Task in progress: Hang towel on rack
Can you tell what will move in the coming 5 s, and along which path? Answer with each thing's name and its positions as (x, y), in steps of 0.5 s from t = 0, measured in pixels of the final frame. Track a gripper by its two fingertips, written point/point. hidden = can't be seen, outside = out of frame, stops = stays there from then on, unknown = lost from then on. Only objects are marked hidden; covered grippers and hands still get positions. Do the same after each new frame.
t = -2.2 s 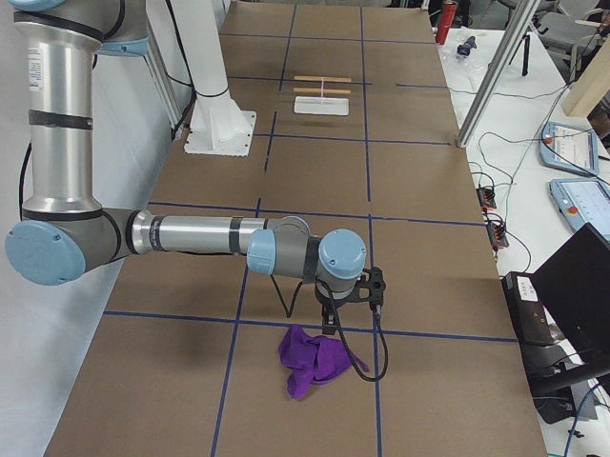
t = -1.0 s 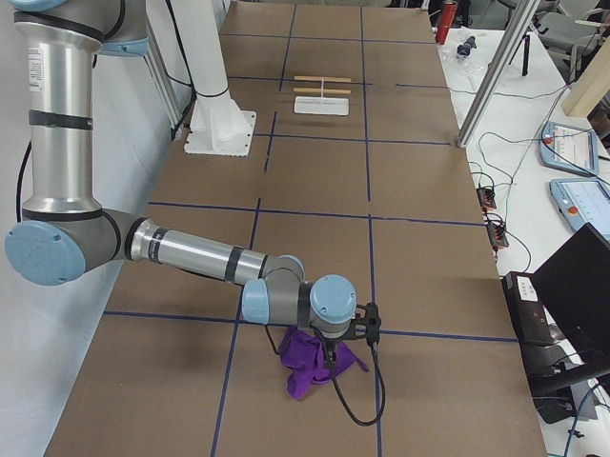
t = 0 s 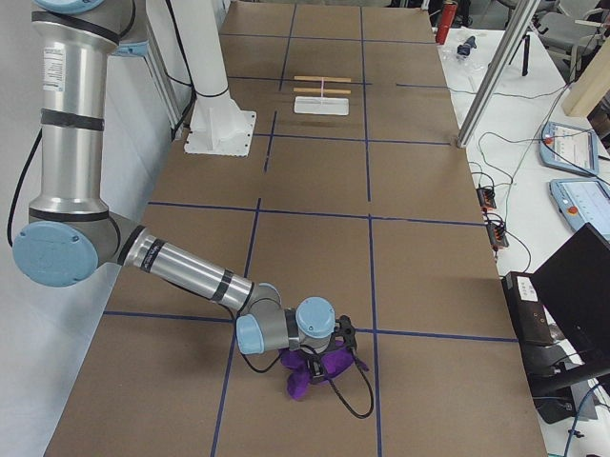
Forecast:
purple towel: (315, 363) (314, 362) (355, 307) (401, 246) (417, 190) (393, 140) (374, 101) (366, 96) (359, 91) (353, 87) (353, 86)
robot's left gripper: outside outside outside outside outside (382, 7)/(379, 12) (374, 28)/(374, 26) (368, 44)/(373, 35) (366, 60)/(373, 50) (367, 65)/(373, 56) (366, 68)/(372, 59)
robot's right gripper: (307, 342)/(314, 373) (307, 356)/(308, 364) (336, 333)/(337, 336) (406, 251)/(408, 253) (422, 163)/(423, 165) (396, 116)/(398, 117) (368, 89)/(369, 91) (356, 80)/(357, 81) (351, 79)/(352, 81) stops

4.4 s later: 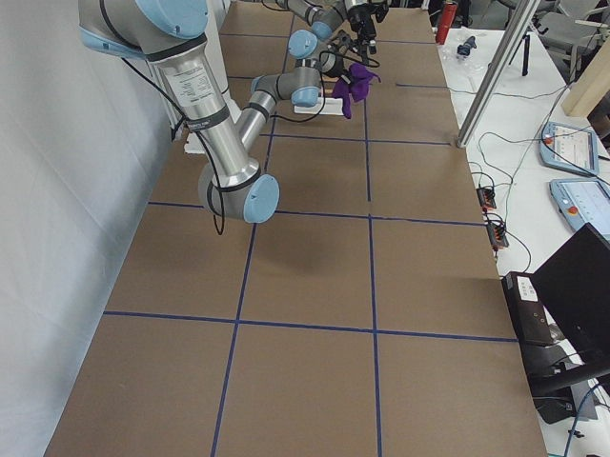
purple towel: (354, 87) (353, 86) (353, 86) (353, 86) (353, 86) (352, 85) (352, 85) (357, 91) (361, 96) (350, 95) (340, 89)
robot's left gripper: (367, 65)/(373, 55) (366, 67)/(372, 59) (366, 69)/(370, 62) (366, 70)/(370, 63) (366, 70)/(370, 63) (365, 71)/(369, 65) (366, 70)/(367, 68) (366, 69)/(366, 68) (366, 69)/(366, 68) (362, 67)/(362, 66) (361, 51)/(361, 51)
robot's right gripper: (350, 78)/(351, 79) (349, 76)/(350, 78) (349, 76)/(350, 77) (349, 75)/(350, 77) (348, 76)/(350, 77) (349, 76)/(350, 77) (348, 75)/(350, 77) (347, 74)/(349, 76) (337, 69)/(350, 85) (338, 79)/(351, 96) (356, 104)/(368, 123)

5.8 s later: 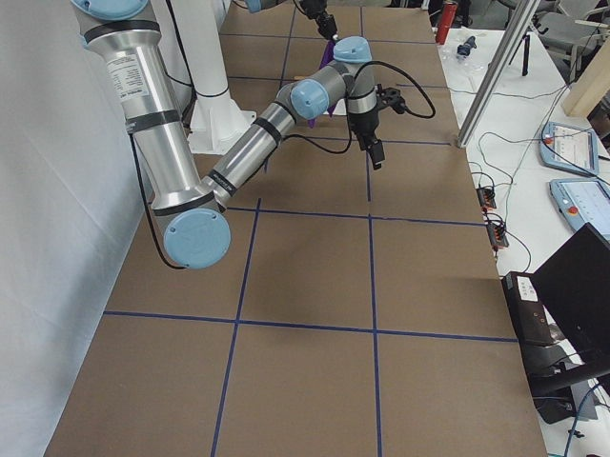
purple towel: (325, 79) (325, 76) (324, 73) (323, 74) (322, 80) (322, 87) (321, 92) stops
robot's left gripper: (340, 47)/(341, 47) (336, 49)/(336, 48) (332, 40)/(333, 40) (334, 41)/(334, 41) (339, 47)/(339, 47) (339, 52)/(340, 53) (337, 49)/(342, 58) (343, 39)/(346, 52) (356, 23)/(354, 39) (364, 9)/(358, 22) outside/(355, 1)
robot's right gripper: (364, 150)/(377, 167) (361, 172)/(373, 191) (362, 175)/(374, 195) (362, 173)/(374, 193) (363, 172)/(375, 193) (362, 172)/(374, 193) (358, 182)/(369, 203) (347, 216)/(357, 240) (340, 250)/(352, 277) (336, 264)/(342, 296) (340, 262)/(340, 295)

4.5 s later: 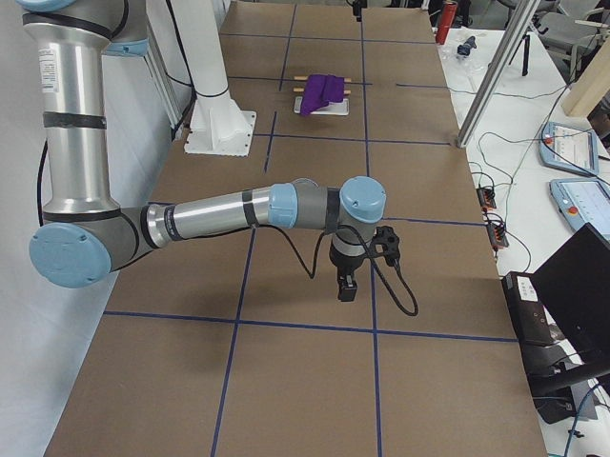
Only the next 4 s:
robot's left gripper: (364, 9)/(358, 21) outside/(355, 0) outside stops
robot's right gripper: (336, 264)/(342, 296) (340, 262)/(341, 294) (337, 266)/(337, 299) (332, 278)/(331, 312) (329, 286)/(328, 321) stops

